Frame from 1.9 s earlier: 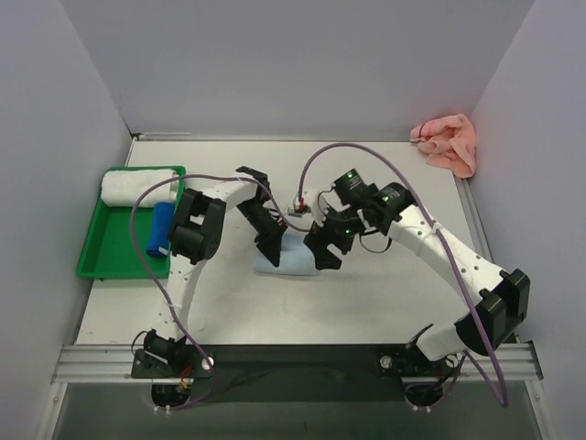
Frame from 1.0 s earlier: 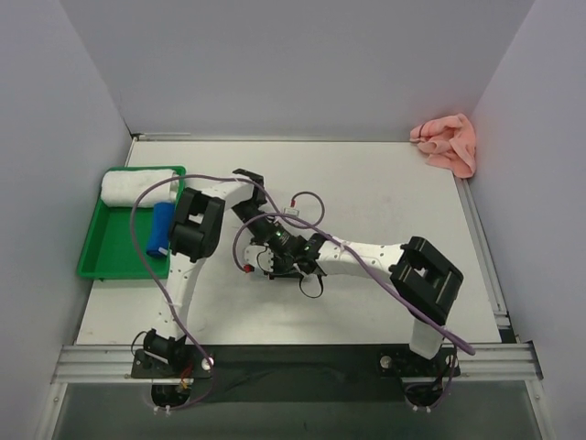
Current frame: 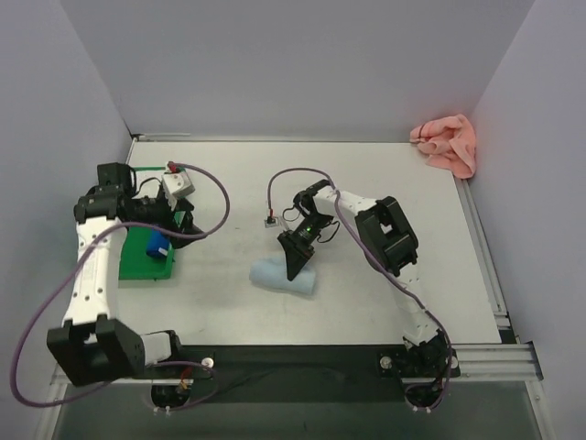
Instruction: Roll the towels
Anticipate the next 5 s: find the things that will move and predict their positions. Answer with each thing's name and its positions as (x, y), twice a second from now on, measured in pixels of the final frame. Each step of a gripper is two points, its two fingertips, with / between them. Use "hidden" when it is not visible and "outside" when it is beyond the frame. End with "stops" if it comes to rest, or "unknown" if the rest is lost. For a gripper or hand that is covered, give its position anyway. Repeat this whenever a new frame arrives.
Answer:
light blue towel: (283, 277) (282, 277) (282, 276) (284, 271) (285, 267) (284, 265) (282, 264) (281, 261) (265, 251) (238, 241) (194, 235)
robot's left gripper: (195, 208)/(207, 233) (258, 270)/(255, 296) (275, 262)/(271, 286) (275, 267)/(275, 275) (275, 264)/(276, 271) (275, 261)/(277, 270) (274, 246)/(279, 271) (285, 247)/(283, 272) (286, 245)/(286, 255) (231, 216)/(238, 221) (123, 214)/(132, 214)
robot's right gripper: (289, 280)/(290, 278) (286, 277)/(288, 277) (287, 275)/(289, 275) (298, 244)/(307, 245) (307, 247)/(319, 250) (303, 258)/(306, 258) (301, 253)/(303, 254) (301, 248)/(303, 249) (301, 236)/(307, 241) (327, 205)/(338, 215) (328, 212)/(340, 222)

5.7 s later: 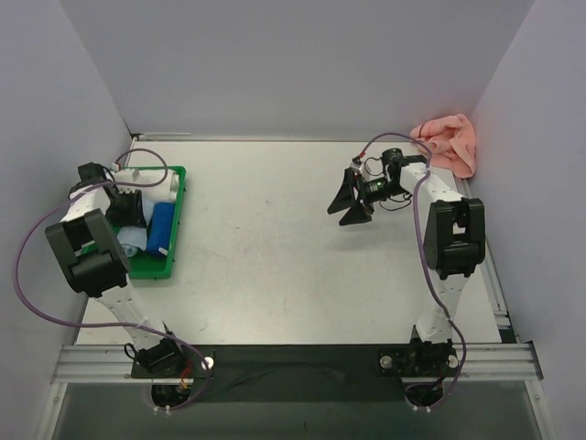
pink towel: (448, 144) (448, 144) (448, 144) (448, 144) (448, 144) (448, 144) (448, 144) (443, 150) (364, 194) (303, 233) (307, 233)
robot's left gripper: (136, 226)/(145, 225) (140, 227)/(149, 226) (134, 228)/(154, 226) (123, 218)/(148, 217) (163, 164)/(190, 180) (184, 171)/(210, 187) (186, 178)/(211, 192) (188, 178)/(214, 191) (195, 196)/(219, 207) (221, 231)/(238, 239) (256, 247)/(265, 254)
robot's right gripper: (329, 212)/(340, 223) (329, 211)/(340, 223) (329, 211)/(340, 223) (330, 211)/(341, 223) (380, 166)/(408, 163) (422, 171)/(447, 156) (432, 154)/(450, 134) (433, 158)/(435, 155) (343, 194)/(347, 187) (337, 248)/(358, 232) (335, 269)/(347, 265)

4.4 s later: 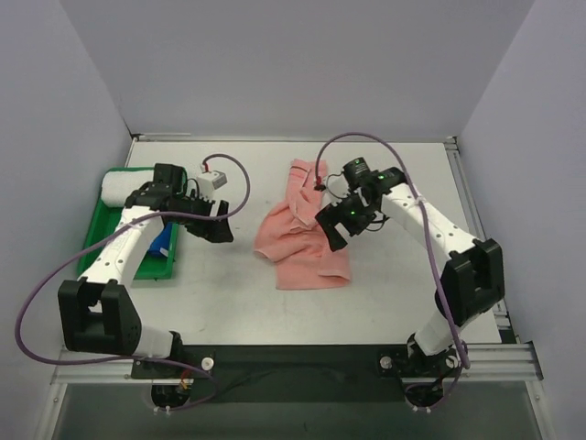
pink towel: (303, 233) (306, 233) (317, 237) (327, 253) (326, 254) (326, 254) (311, 244) (299, 229) (309, 212) (311, 241) (312, 245)
robot's left gripper: (215, 229)/(233, 238) (254, 245)/(266, 254) (271, 277)/(271, 277) (277, 238)/(283, 251) (259, 195)/(269, 205) (264, 199)/(273, 207) (254, 197)/(254, 197) (213, 180)/(213, 180) (182, 167)/(182, 167) (169, 189)/(169, 189) (215, 185)/(215, 185)
robot's right gripper: (332, 249)/(352, 231) (332, 270)/(350, 263) (366, 256)/(368, 256) (380, 232)/(387, 230) (371, 239)/(389, 232) (367, 251)/(385, 243) (386, 239)/(389, 238) (416, 229)/(418, 228) (446, 205)/(449, 204) (468, 223)/(472, 222) (425, 201)/(428, 200)

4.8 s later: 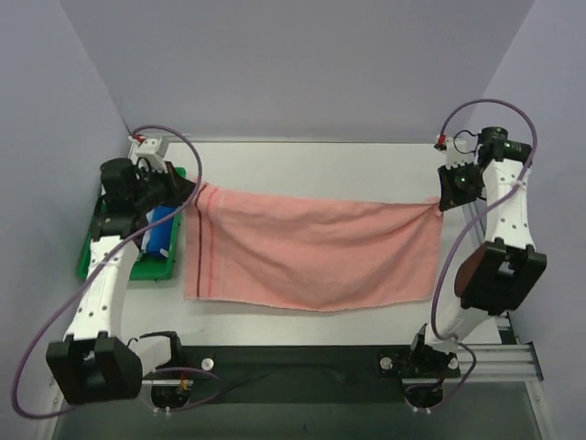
pink towel: (310, 248) (315, 238) (317, 233) (317, 233) (318, 234) (319, 236) (319, 236) (319, 236) (318, 241) (318, 246) (318, 246)
robot's left gripper: (195, 183)/(195, 183) (203, 167)/(225, 166) (203, 208)/(209, 211) (203, 256)/(206, 258) (203, 260)/(205, 261) (205, 239)/(207, 241) (215, 247)/(217, 249) (216, 270)/(217, 271) (210, 283)/(210, 283) (212, 249)/(220, 257) (213, 183)/(223, 187)
robot's right gripper: (440, 207)/(443, 207) (413, 194)/(434, 188) (422, 246)/(428, 244) (419, 274)/(424, 273) (422, 278)/(427, 277) (422, 284)/(427, 283) (413, 270)/(418, 269) (422, 285)/(427, 284) (427, 286)/(432, 284) (418, 255)/(432, 251) (429, 192)/(441, 191)

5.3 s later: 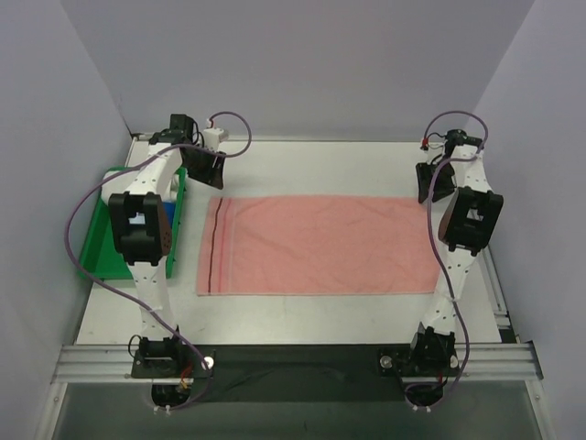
pink towel: (318, 246) (318, 246) (318, 246) (318, 246) (318, 246) (318, 246) (315, 234) (316, 221) (315, 236) (315, 241) (315, 241)
robot's left gripper: (211, 183)/(223, 188) (209, 184)/(223, 189) (207, 188)/(222, 194) (208, 190)/(220, 194) (210, 194)/(220, 196) (216, 198)/(216, 198) (208, 183)/(208, 183) (203, 171)/(203, 171) (193, 211)/(193, 211) (198, 240)/(198, 240) (193, 227)/(193, 227)
robot's right gripper: (419, 202)/(432, 201) (415, 194)/(428, 194) (414, 200)/(424, 199) (417, 199)/(419, 199) (417, 199)/(419, 199) (417, 199)/(419, 199) (418, 191)/(420, 191) (427, 170)/(430, 170) (429, 206)/(432, 206) (425, 237)/(427, 237) (430, 222)/(432, 222)

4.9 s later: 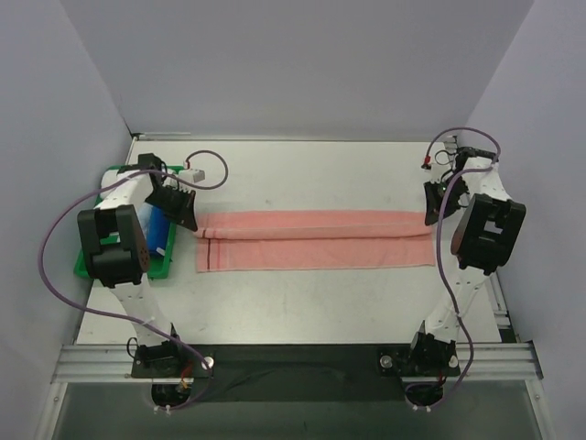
robot's left gripper: (196, 229)/(196, 229) (195, 253)/(195, 253) (199, 267)/(199, 267) (198, 262)/(198, 262) (197, 262)/(197, 262) (199, 262)/(199, 262) (198, 262)/(198, 262) (199, 262)/(200, 262) (194, 251)/(199, 254) (215, 243)/(222, 248) (216, 245)/(223, 248)
robot's right gripper: (427, 225)/(429, 224) (430, 234)/(432, 233) (427, 246)/(429, 245) (432, 234)/(434, 233) (429, 258)/(431, 258) (431, 235)/(433, 235) (434, 255)/(436, 255) (432, 252)/(435, 252) (445, 252)/(452, 248) (425, 242)/(433, 242) (429, 223)/(439, 223)

